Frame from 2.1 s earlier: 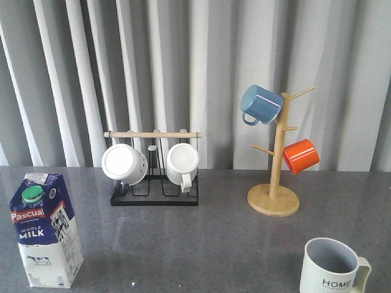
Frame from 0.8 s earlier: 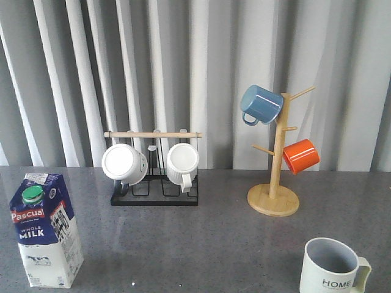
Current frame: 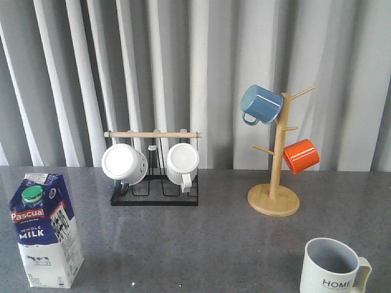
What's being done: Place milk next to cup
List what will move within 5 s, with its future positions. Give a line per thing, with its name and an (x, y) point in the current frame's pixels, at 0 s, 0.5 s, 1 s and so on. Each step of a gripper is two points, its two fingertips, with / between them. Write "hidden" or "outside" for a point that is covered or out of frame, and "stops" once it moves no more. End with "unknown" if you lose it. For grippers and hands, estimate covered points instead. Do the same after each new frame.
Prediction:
white HOME mug: (334, 270) (334, 270) (334, 270) (334, 270) (334, 270) (334, 270) (334, 270) (334, 270) (333, 248) (333, 211) (264, 222)
robot's right gripper: outside outside outside outside outside outside outside outside (362, 278)/(374, 277) (365, 218)/(367, 218) (261, 232)/(262, 231)

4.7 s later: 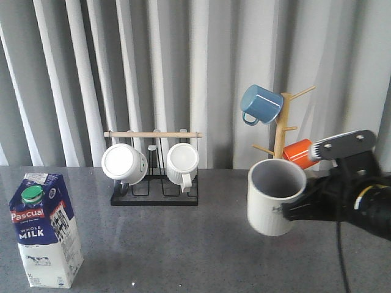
white HOME mug: (279, 197) (253, 241) (239, 268) stops
robot's left gripper: outside outside outside outside outside outside outside outside outside/(24, 141) outside/(11, 153) outside/(13, 149)
robot's right gripper: (308, 187)/(310, 187) (261, 246)/(263, 245) (262, 266)/(266, 264) (264, 267)/(281, 261) (293, 245)/(311, 237) outside outside stops

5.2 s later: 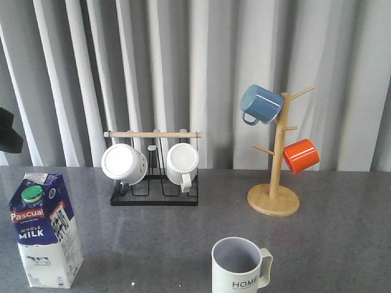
blue and white milk carton: (46, 231) (46, 231) (46, 231) (46, 231) (46, 231) (59, 217) (74, 201) (143, 103) (166, 134) (168, 179) (168, 215)
robot's left gripper: outside/(14, 150) outside/(17, 153) outside/(38, 183) (10, 199)/(47, 193) (23, 216)/(57, 210) (29, 224)/(54, 219) (49, 211)/(68, 205) (131, 96)/(145, 88) (150, 128)/(168, 126) (152, 176)/(170, 174) (156, 208)/(174, 208)

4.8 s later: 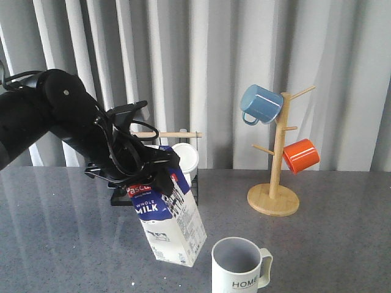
blue and white milk carton: (167, 206) (169, 226) (173, 234) (175, 235) (177, 235) (180, 236) stops
robot's left gripper: (155, 198)/(173, 197) (156, 215)/(174, 215) (161, 226)/(179, 225) (161, 226)/(180, 224) (159, 228)/(187, 225) (154, 206)/(184, 202) (143, 175)/(174, 170) (96, 94)/(99, 93) outside outside outside

